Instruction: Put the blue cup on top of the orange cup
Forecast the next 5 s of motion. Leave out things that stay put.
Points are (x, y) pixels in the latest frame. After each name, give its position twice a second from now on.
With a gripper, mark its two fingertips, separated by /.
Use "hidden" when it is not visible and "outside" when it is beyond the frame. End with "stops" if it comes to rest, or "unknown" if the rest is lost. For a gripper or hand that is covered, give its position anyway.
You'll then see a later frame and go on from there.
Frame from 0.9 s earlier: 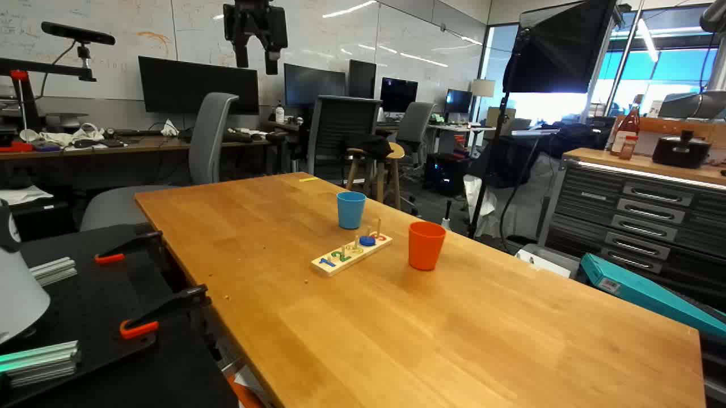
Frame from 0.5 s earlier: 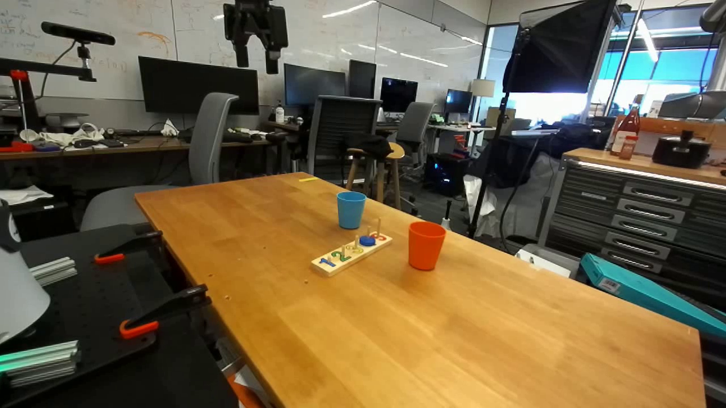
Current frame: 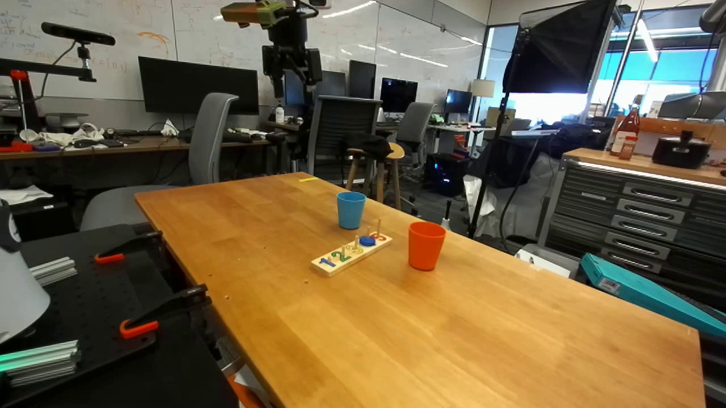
blue cup: (351, 210) (351, 210) (351, 210) (351, 210) (351, 210) (351, 210) (354, 210) (378, 183) (402, 156) (429, 173) (431, 196)
gripper: (309, 103)/(281, 98) (330, 145)/(304, 139) (336, 170)/(312, 164) (346, 180)/(323, 174) (351, 193)/(329, 186) (348, 203)/(336, 199) (347, 202)/(345, 202) (363, 177)/(362, 177) (395, 150)/(394, 149) (421, 166)/(420, 166) (424, 189)/(423, 188)

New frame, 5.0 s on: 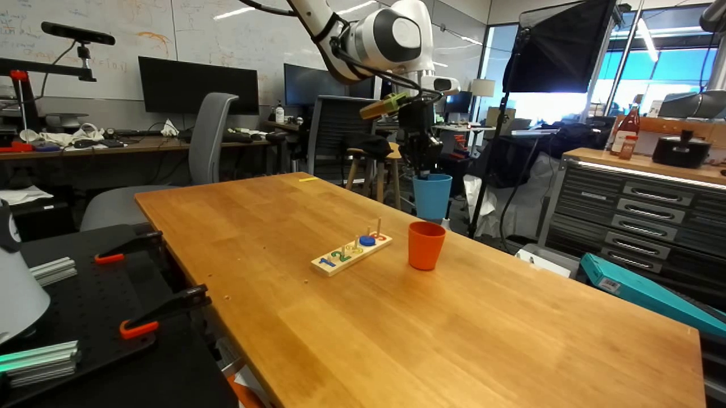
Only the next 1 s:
blue cup: (431, 196) (430, 214) (428, 232)
gripper: (424, 189)/(423, 188) (427, 202)/(424, 201) (428, 202)/(412, 199)

